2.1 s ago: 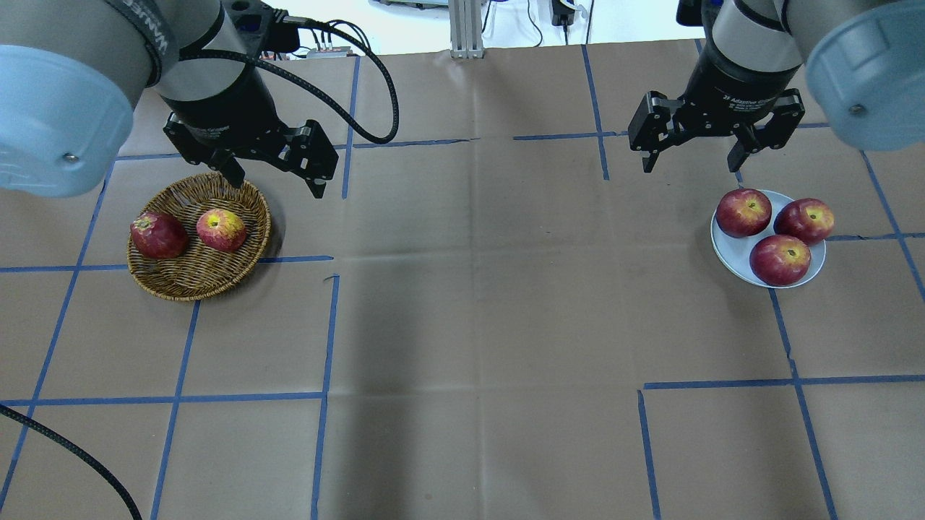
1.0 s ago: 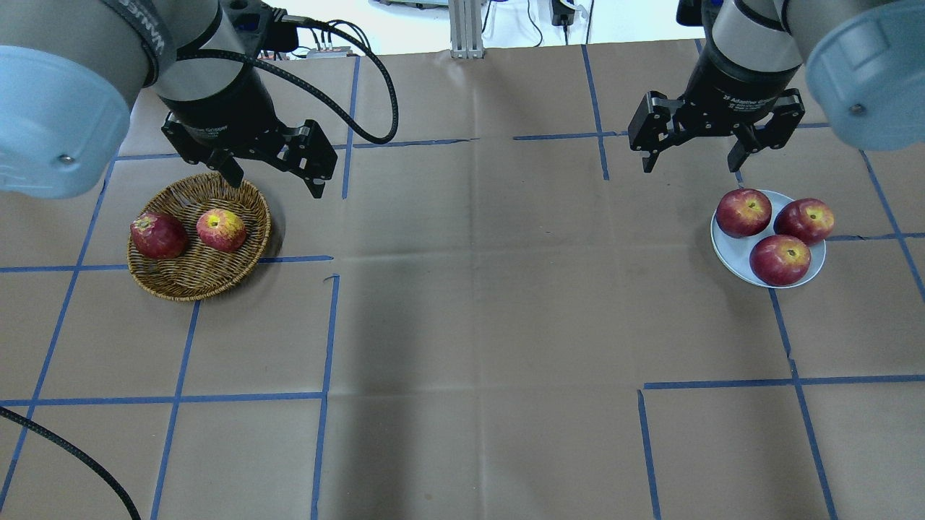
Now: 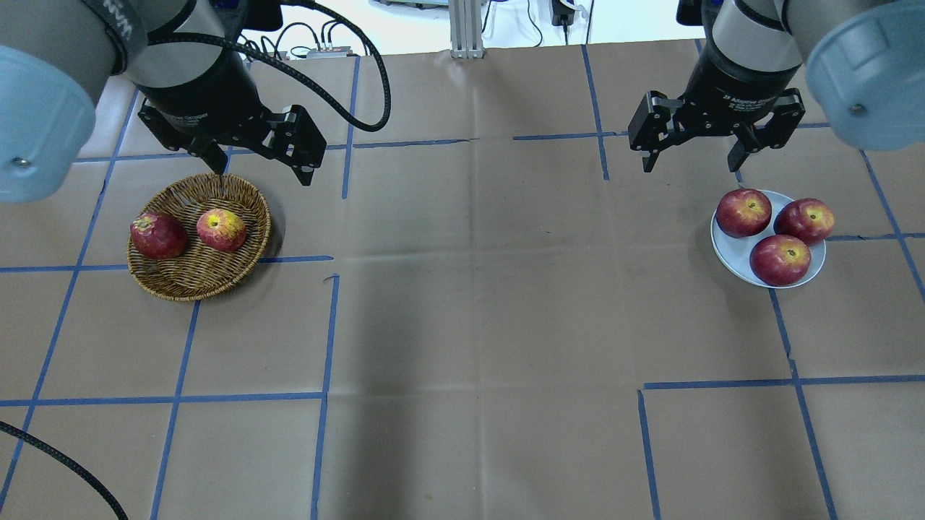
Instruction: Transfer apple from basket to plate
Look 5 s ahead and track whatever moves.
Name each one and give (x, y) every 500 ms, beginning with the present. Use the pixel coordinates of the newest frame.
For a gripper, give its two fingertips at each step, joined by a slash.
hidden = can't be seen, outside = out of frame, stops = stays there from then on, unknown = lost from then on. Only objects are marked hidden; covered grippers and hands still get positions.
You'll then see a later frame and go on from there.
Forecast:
red-yellow apple: (221, 230) (221, 230) (221, 230) (221, 230) (221, 230) (221, 230) (221, 230) (220, 229) (227, 220) (269, 200) (382, 195)
robot's left gripper: (227, 167)/(305, 177) (229, 176)/(305, 185) (209, 188)/(272, 203) (195, 199)/(249, 211) (187, 205)/(235, 219) (194, 212)/(239, 227) (210, 217)/(252, 231) (215, 218)/(254, 231) (221, 214)/(243, 221) (263, 185)/(286, 189) (375, 178)/(400, 178)

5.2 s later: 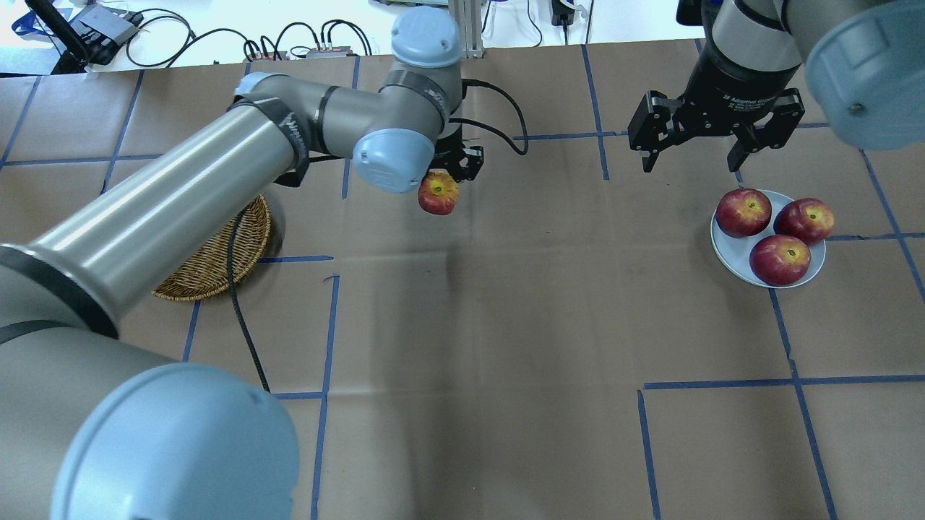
red-yellow apple: (438, 192) (451, 199) (464, 206) (477, 213) stops
robot's left gripper: (427, 187)/(451, 187) (463, 206)/(486, 207) (463, 209)/(490, 209) (458, 205)/(495, 206) (447, 172)/(498, 174) (363, 130)/(422, 139) (224, 135)/(297, 149) (158, 175)/(237, 180) (155, 215)/(233, 223) (160, 216)/(237, 228) (162, 212)/(237, 225)
robot's right gripper: (649, 165)/(728, 165) (649, 165)/(727, 165) (649, 165)/(727, 165) (649, 165)/(727, 165) (649, 165)/(727, 165) (649, 165)/(727, 165) (648, 164)/(726, 164) (639, 154)/(716, 154) (531, 145)/(599, 145) (454, 169)/(512, 169) (449, 196)/(501, 197)

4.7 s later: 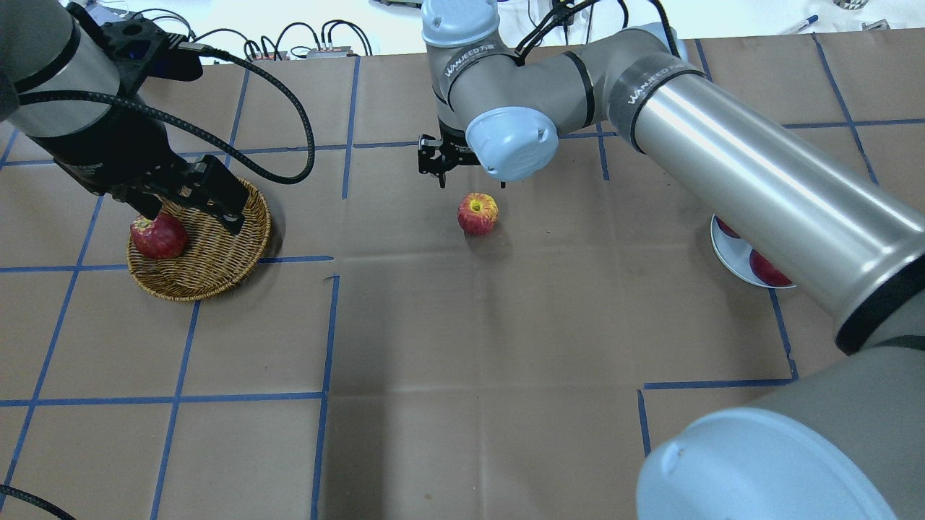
red-yellow apple: (478, 214) (478, 214) (478, 214) (480, 207) (522, 167) (642, 135) (758, 160) (813, 188) (805, 204) (800, 211) (794, 212)
robot's left gripper: (161, 213)/(237, 226) (162, 212)/(238, 224) (162, 212)/(238, 224) (161, 210)/(237, 223) (161, 209)/(237, 221) (161, 208)/(237, 220) (161, 210)/(239, 219) (175, 216)/(255, 220) (173, 216)/(254, 223) stops
robot's right gripper: (449, 180)/(504, 180) (452, 204)/(502, 205) (456, 216)/(504, 216) (463, 210)/(496, 211) (492, 166)/(525, 166) (631, 133)/(668, 129) (777, 158)/(811, 149) (796, 196)/(827, 187) (785, 212)/(815, 203) (783, 217)/(814, 208) (778, 212)/(826, 199)

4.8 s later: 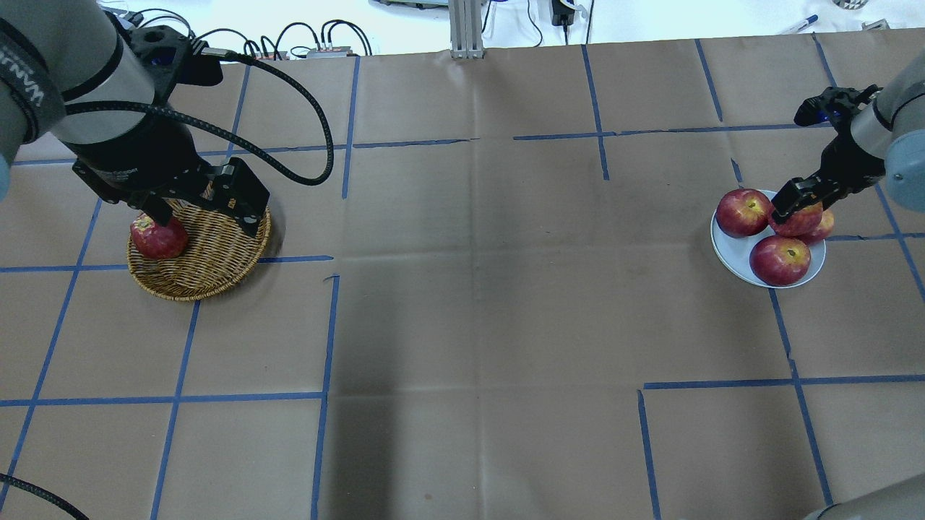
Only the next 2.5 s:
robot's right gripper: (781, 216)/(817, 205) (780, 198)/(832, 183) (750, 164)/(809, 150) (678, 179)/(748, 170) (650, 191)/(725, 186) (654, 192)/(731, 187)

